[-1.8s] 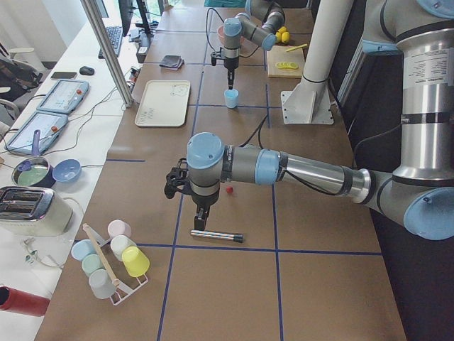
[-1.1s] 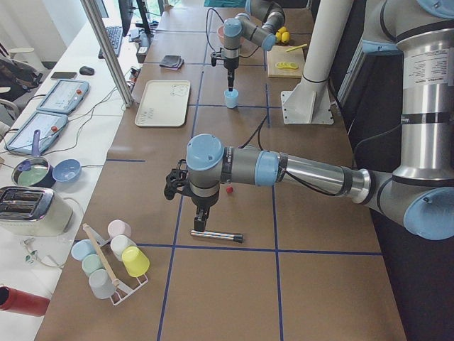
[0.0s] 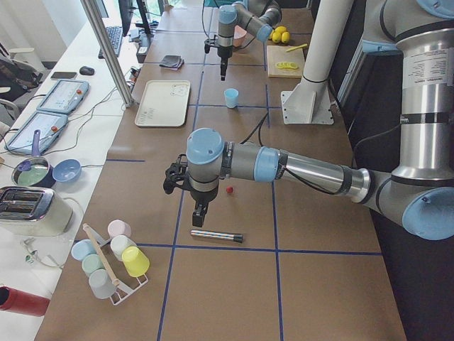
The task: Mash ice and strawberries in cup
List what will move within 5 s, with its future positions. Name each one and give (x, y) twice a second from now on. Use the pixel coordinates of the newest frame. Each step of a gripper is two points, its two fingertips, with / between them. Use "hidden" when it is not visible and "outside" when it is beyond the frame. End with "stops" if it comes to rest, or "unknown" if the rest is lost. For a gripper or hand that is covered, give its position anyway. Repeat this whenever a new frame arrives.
small red strawberry: (229, 190) (229, 190) (229, 190) (229, 190) (229, 190) (229, 190) (229, 190) (230, 188) (231, 185) (232, 180) (227, 146)
robot's left gripper: (200, 223)/(207, 198) (205, 192)/(211, 170) (217, 178)/(218, 159) (221, 182)/(221, 165) (221, 193)/(221, 176) (225, 195)/(225, 179) (227, 196)/(227, 181) (227, 196)/(227, 183) (227, 193)/(227, 187) (230, 184)/(230, 178) (227, 152)/(227, 147)
robot's right gripper: (223, 80)/(224, 71) (211, 57)/(212, 48) (206, 33)/(205, 25) (207, 12)/(205, 5) (212, 1)/outside outside outside outside outside outside outside

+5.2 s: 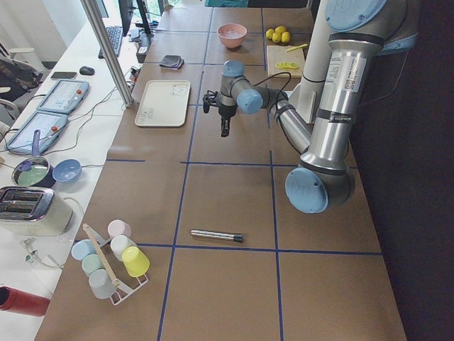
small red strawberry: (225, 134) (223, 103) (225, 96) (228, 93) (231, 89) hidden hidden hidden hidden hidden hidden
robot's left gripper: (224, 138)/(224, 133) (221, 105)/(221, 101) (225, 91)/(224, 87) (228, 89)/(227, 85) (230, 91)/(229, 87) (232, 92)/(230, 88) (232, 94)/(230, 84) (233, 93)/(230, 81) (225, 103)/(225, 91) (211, 125)/(215, 112) (207, 169)/(212, 153)

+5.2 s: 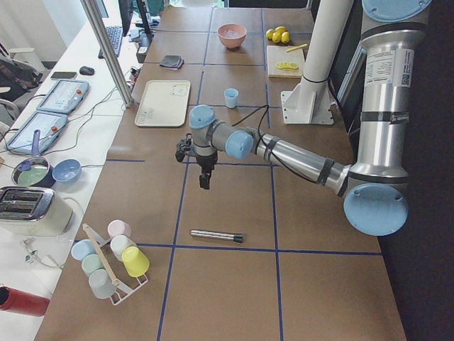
steel muddler with black tip: (217, 235) (217, 235) (217, 235) (217, 235) (217, 235) (217, 235) (217, 235) (217, 236) (203, 208) (190, 180) (180, 152)
robot's left gripper: (207, 188)/(212, 170) (203, 227)/(207, 207) (198, 240)/(201, 220) (197, 242)/(200, 221) (201, 243)/(204, 223) (204, 244)/(207, 224) (206, 243)/(208, 228) (207, 238)/(208, 232) (200, 224)/(202, 218) (180, 186)/(183, 180) (166, 149)/(170, 145)

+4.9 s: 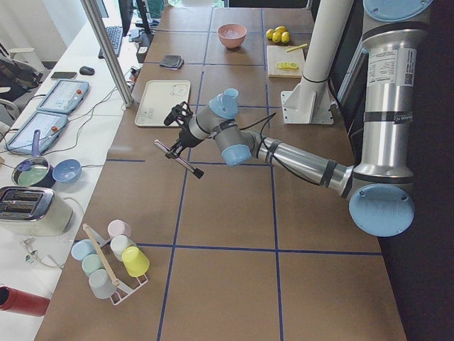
steel muddler with black tip: (179, 158) (186, 128) (197, 100) (211, 80) (218, 74) (223, 69) (225, 66) (228, 63) (227, 69) (227, 76) (226, 80)
robot's left gripper: (167, 156)/(171, 151) (173, 120)/(176, 116) (188, 93)/(192, 88) (203, 75)/(207, 71) (209, 67)/(213, 64) (228, 62)/(233, 60) (230, 55)/(234, 53) (224, 56)/(228, 54) (222, 64)/(226, 62) (222, 69)/(226, 67) (221, 74)/(225, 72)

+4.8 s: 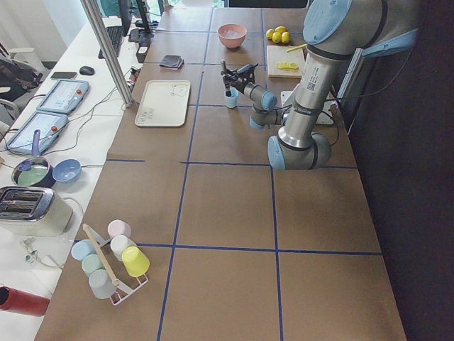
steel muddler with black tip: (226, 80) (226, 81) (226, 83) (226, 84) (226, 81) (221, 79) (215, 77) (209, 74) (197, 92) (194, 120) (200, 150)
robot's left gripper: (222, 72)/(226, 70) (221, 75)/(225, 72) (222, 75)/(225, 73) (221, 77)/(225, 74) (221, 76)/(225, 73) (223, 65)/(227, 62) (220, 49)/(224, 46) (204, 63)/(208, 59) (188, 88)/(191, 84) (179, 120)/(182, 114) (189, 151)/(190, 144)

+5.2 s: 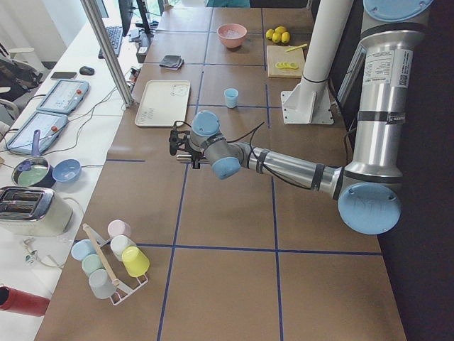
steel muddler with black tip: (201, 160) (212, 186) (218, 209) (218, 219) (215, 225) (214, 230) (217, 232) (219, 233) stops
robot's left gripper: (194, 162)/(194, 156) (204, 190)/(204, 184) (208, 214)/(210, 208) (210, 227)/(211, 221) (203, 233)/(205, 227) (205, 235)/(206, 229) (207, 235)/(208, 229) (210, 237)/(211, 230) (209, 241)/(212, 225) (205, 235)/(210, 215) (193, 240)/(201, 218)

